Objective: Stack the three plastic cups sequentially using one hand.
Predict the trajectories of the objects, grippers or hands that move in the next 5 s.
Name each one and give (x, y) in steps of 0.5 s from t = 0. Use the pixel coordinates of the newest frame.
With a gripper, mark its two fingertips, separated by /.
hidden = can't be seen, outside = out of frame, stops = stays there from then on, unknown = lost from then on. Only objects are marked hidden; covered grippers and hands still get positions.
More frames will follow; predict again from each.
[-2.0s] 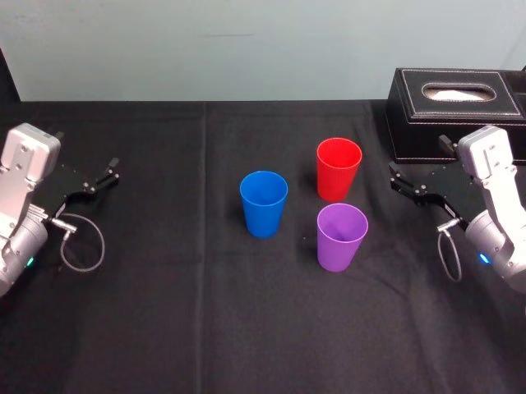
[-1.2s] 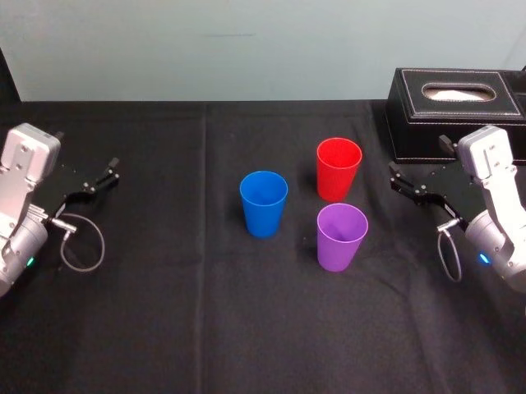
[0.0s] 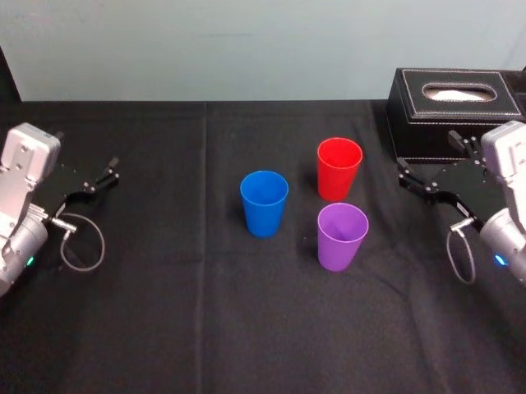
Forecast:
robot's right gripper: (401, 156)/(448, 132) (402, 206)/(445, 179) (370, 261)/(407, 226) (345, 258)/(382, 223) (327, 246)/(364, 214) (320, 242)/(358, 211) (316, 230)/(354, 201) (312, 227)/(350, 199) (313, 227)/(350, 200) (316, 224)/(345, 202) (316, 223)/(345, 203)

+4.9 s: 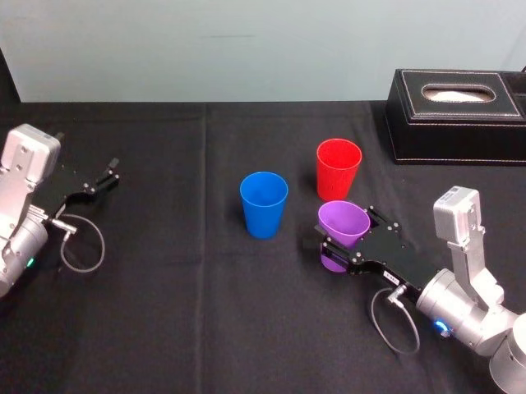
purple plastic cup: (343, 235) (349, 216) (353, 171) (358, 126) (353, 113) (349, 119) (350, 123) (348, 126) (344, 129) (342, 134) (342, 142)
robot's right gripper: (316, 223)/(345, 203) (322, 201)/(351, 180) (339, 132)/(371, 114) (332, 103)/(364, 87) (326, 95)/(357, 80) (323, 103)/(354, 88) (325, 107)/(356, 92) (323, 110)/(353, 96) (318, 113)/(348, 99) (320, 119)/(349, 104) (319, 128)/(348, 113)

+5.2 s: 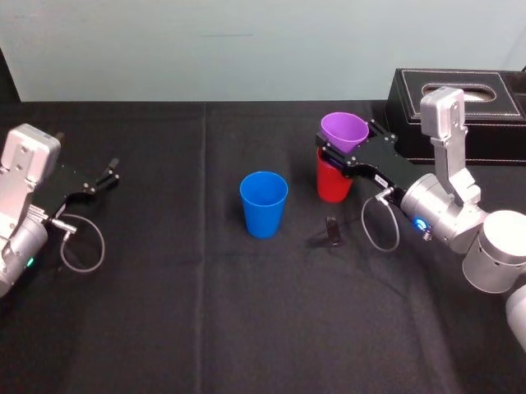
purple plastic cup: (342, 145) (341, 146) (340, 153) (339, 163) stops
robot's right gripper: (319, 131)/(348, 116) (318, 134)/(347, 119) (316, 135)/(350, 118) (314, 136)/(353, 116) (315, 133)/(356, 109) (319, 183)/(357, 152) (298, 222)/(333, 188) (273, 220)/(307, 187) (252, 211)/(286, 180) (243, 208)/(278, 177) (237, 201)/(273, 172)

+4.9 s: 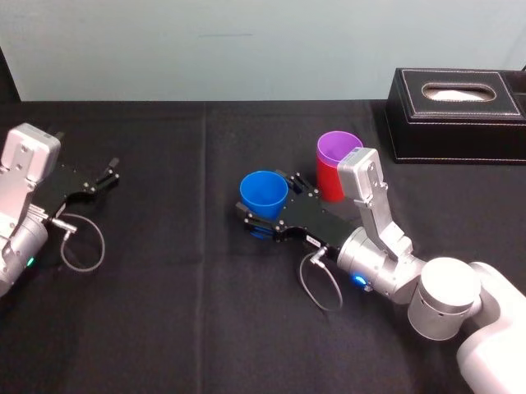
blue plastic cup: (264, 203) (264, 203) (264, 203) (263, 200) (262, 196) (271, 168) (309, 127) (336, 108) (349, 107) (350, 114) (345, 116)
robot's right gripper: (237, 201)/(273, 172) (235, 201)/(271, 173) (235, 201)/(271, 172) (237, 199)/(269, 174) (239, 194)/(266, 172) (247, 161)/(275, 137) (288, 113)/(318, 90) (321, 90)/(352, 71) (326, 94)/(358, 78) (328, 100)/(359, 84) (323, 101)/(354, 86)

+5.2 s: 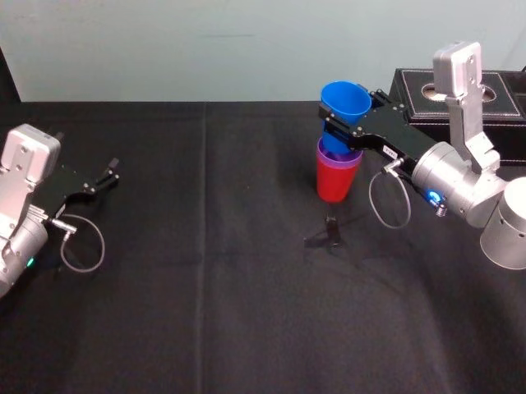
blue plastic cup: (344, 117) (342, 119) (343, 122) (343, 127) (341, 132) (341, 134) (342, 136) (341, 145) (339, 157) stops
robot's right gripper: (322, 102)/(352, 87) (321, 104)/(351, 89) (322, 107)/(352, 92) (323, 113)/(353, 99) (320, 120)/(350, 106) (321, 123)/(350, 109) (322, 125)/(351, 110) (317, 127)/(356, 108) (316, 129)/(356, 108) (319, 144)/(361, 121) (330, 173)/(376, 155)

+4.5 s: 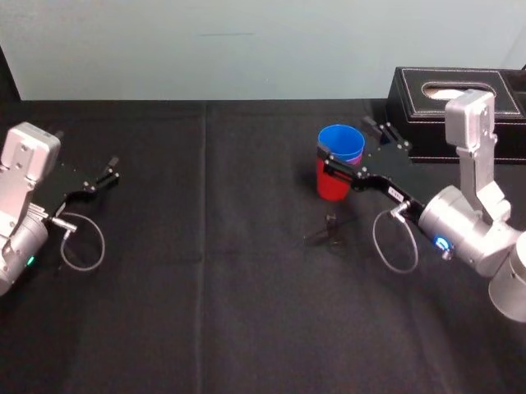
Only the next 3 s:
robot's right gripper: (319, 144)/(361, 121) (330, 173)/(376, 155) (336, 193)/(382, 177) stops

